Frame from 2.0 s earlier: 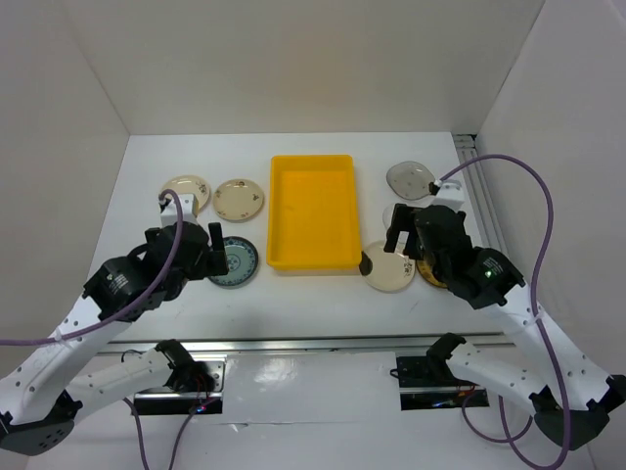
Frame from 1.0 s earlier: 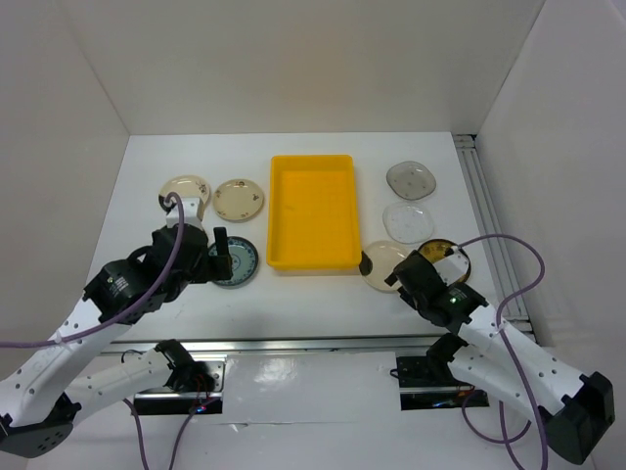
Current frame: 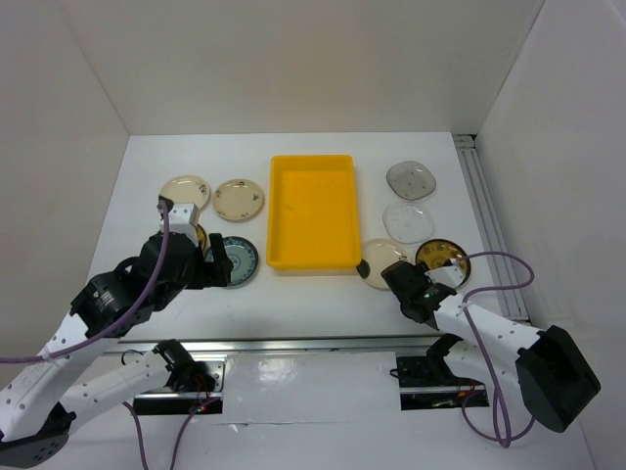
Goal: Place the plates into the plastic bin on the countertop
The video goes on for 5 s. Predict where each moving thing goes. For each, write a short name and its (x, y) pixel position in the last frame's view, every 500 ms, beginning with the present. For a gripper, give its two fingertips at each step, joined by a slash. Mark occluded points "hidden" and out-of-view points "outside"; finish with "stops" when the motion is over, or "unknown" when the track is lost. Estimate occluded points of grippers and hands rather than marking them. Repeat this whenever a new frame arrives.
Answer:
cream plate with dark patch: (383, 263) (383, 263) (383, 263) (380, 261) (379, 258) (386, 230) (325, 201) (309, 199) (313, 205) stops
robot's left gripper: (195, 262)/(232, 263) (195, 263)/(232, 264) (195, 263)/(231, 264) (194, 263)/(230, 264) (194, 263)/(230, 264) (196, 263)/(232, 264) (199, 259)/(235, 255) (174, 238)/(206, 221) (154, 259)/(176, 233) (163, 289)/(172, 258) (169, 288)/(175, 259)
robot's right gripper: (401, 279)/(412, 294) (404, 277)/(413, 290) (401, 273)/(407, 283) (400, 279)/(400, 279) (406, 278)/(406, 278) (409, 250)/(409, 250) (349, 200)/(349, 200) (332, 195)/(332, 195) (308, 192)/(338, 194) (272, 205)/(299, 195) (289, 237)/(312, 222)

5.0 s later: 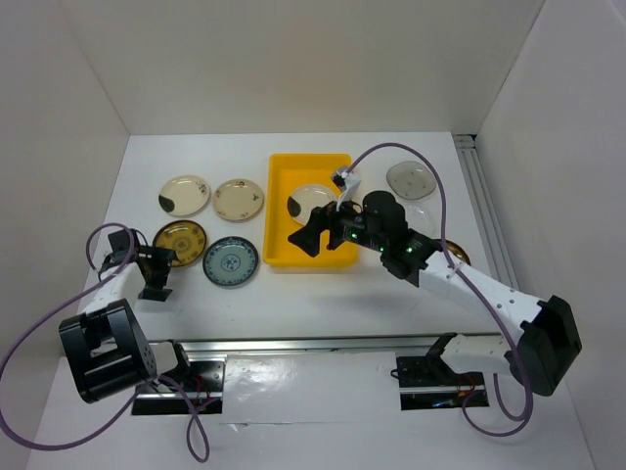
yellow patterned plate: (180, 243) (180, 243) (177, 237) (180, 226) (268, 182) (303, 187) (312, 200) stops
robot's left gripper: (170, 289)/(175, 260) (165, 272)/(167, 249) (167, 261)/(167, 258) (166, 249)/(167, 247) (260, 193)/(262, 192) (286, 187)/(288, 187) (286, 195)/(306, 187) (229, 227)/(253, 208) (204, 299)/(223, 274) (218, 277)/(220, 273) (215, 272)/(216, 272)
robot's right gripper: (289, 237)/(312, 222) (297, 244)/(319, 232) (299, 242)/(321, 231) (308, 236)/(332, 226) (333, 228)/(360, 222) (341, 232)/(369, 228) (343, 235)/(371, 231) (343, 236)/(372, 231) (339, 245)/(366, 237) (338, 247)/(365, 238) (346, 242)/(375, 236)

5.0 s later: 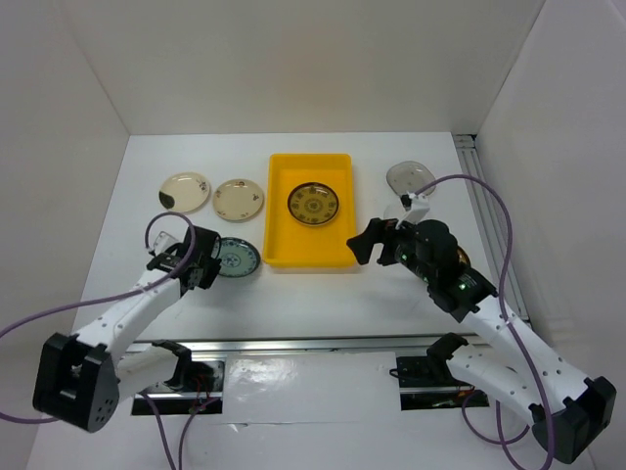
blue patterned plate: (234, 257) (265, 218) (297, 201) (312, 203) stops
yellow patterned plate: (443, 263) hidden hidden (443, 263) (443, 263) (443, 263) (443, 263) (442, 261) (436, 258) (417, 244) (388, 214)
clear glass plate: (409, 221) (409, 221) (409, 221) (409, 221) (409, 221) (409, 221) (409, 221) (409, 221) (402, 218) (393, 214) (393, 214)
robot's left gripper: (214, 271)/(215, 271) (243, 228)/(244, 227) (277, 204)/(278, 204) (280, 202)/(305, 191) (286, 205)/(314, 200) (271, 233)/(300, 230) (272, 243)/(300, 242) (272, 242)/(300, 241) (271, 245)/(299, 244) (270, 245)/(298, 244) (249, 248)/(278, 240)
robot's right gripper: (349, 240)/(378, 236) (381, 231)/(412, 242) (394, 242)/(422, 259) (405, 256)/(431, 279) (420, 275)/(435, 305) (429, 274)/(440, 304) (439, 272)/(448, 298) (437, 273)/(442, 289) (437, 277)/(440, 287) (440, 279)/(440, 279) (446, 250)/(446, 250)

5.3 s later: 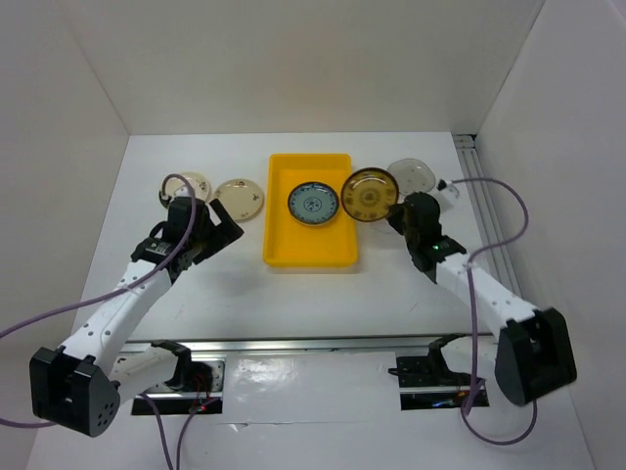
yellow patterned plate: (370, 195) (326, 193) (317, 203) (315, 202) (314, 202) (314, 202) (314, 202) (314, 202) (314, 202) (314, 202) hidden
cream floral plate: (238, 200) (238, 200) (238, 200) (238, 200) (238, 200) (243, 199) (243, 195) (253, 181) (299, 195) (312, 197) (313, 198)
robot's left gripper: (215, 248)/(242, 231) (203, 238)/(225, 216) (213, 234)/(232, 213) (218, 230)/(238, 211) (220, 224)/(235, 210) (226, 214)/(229, 211) (224, 210)/(226, 208) (219, 170)/(220, 169) (281, 190)/(283, 190) (280, 189)/(303, 177) (185, 217)/(197, 189)
robot's right gripper: (393, 208)/(393, 208) (343, 200)/(343, 200) (331, 191)/(341, 194) (321, 170)/(348, 175) (342, 198)/(366, 194) (352, 207)/(377, 202) (361, 214)/(387, 210) (367, 217)/(394, 214) (374, 224)/(401, 220) (376, 227)/(404, 224) (367, 236)/(394, 233)

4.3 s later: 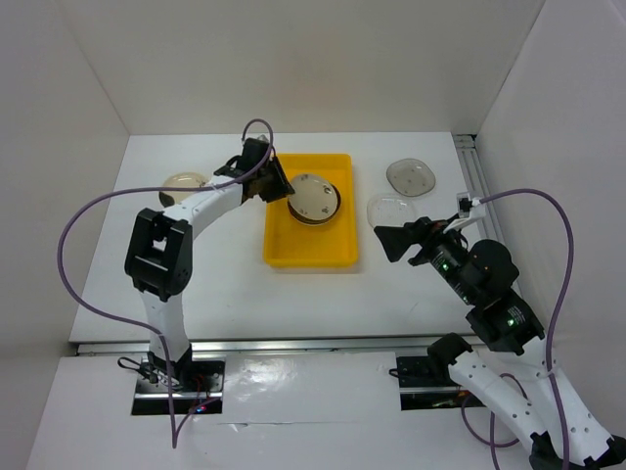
cream plate with dark patch: (184, 192) (184, 192) (184, 192) (185, 191) (190, 188) (229, 188) (309, 190) (315, 198) stops
robot's left gripper: (285, 195)/(293, 191) (243, 192)/(265, 173) (170, 230)/(177, 201) (171, 218)/(175, 193) (175, 205)/(175, 204) (204, 185)/(204, 184) (288, 209)/(289, 209) (293, 196)/(293, 196) (282, 196)/(292, 189) (272, 184)/(296, 173) (239, 242)/(268, 232)
robot's right gripper: (376, 226)/(404, 223) (374, 229)/(402, 226) (357, 250)/(382, 244) (355, 253)/(379, 245) (358, 246)/(384, 240) (366, 239)/(394, 235) (369, 241)/(396, 240) (369, 249)/(396, 250) (368, 249)/(395, 252) (378, 246)/(404, 260) (399, 223)/(420, 240)

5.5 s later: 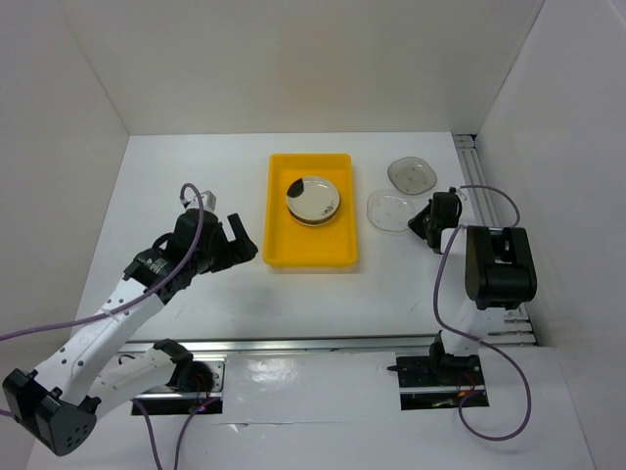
clear glass plate: (391, 211) (415, 178) (347, 187) (320, 191) (313, 198) stops
smoky glass plate: (412, 175) (412, 175) (412, 175) (412, 175) (412, 175) (412, 175) (412, 175) (410, 174) (402, 167) (372, 159) (302, 179)
robot's left gripper: (225, 258)/(255, 248) (187, 256)/(222, 248) (171, 262)/(206, 251) stops
robot's right gripper: (412, 223)/(412, 223) (438, 194)/(438, 194) (369, 196)/(369, 196) (343, 189)/(345, 191) (319, 171)/(347, 183) (411, 186)/(432, 208) (418, 178)/(434, 199) (419, 184)/(425, 192) (420, 188)/(420, 188) (391, 155)/(391, 155) (326, 180)/(326, 180)

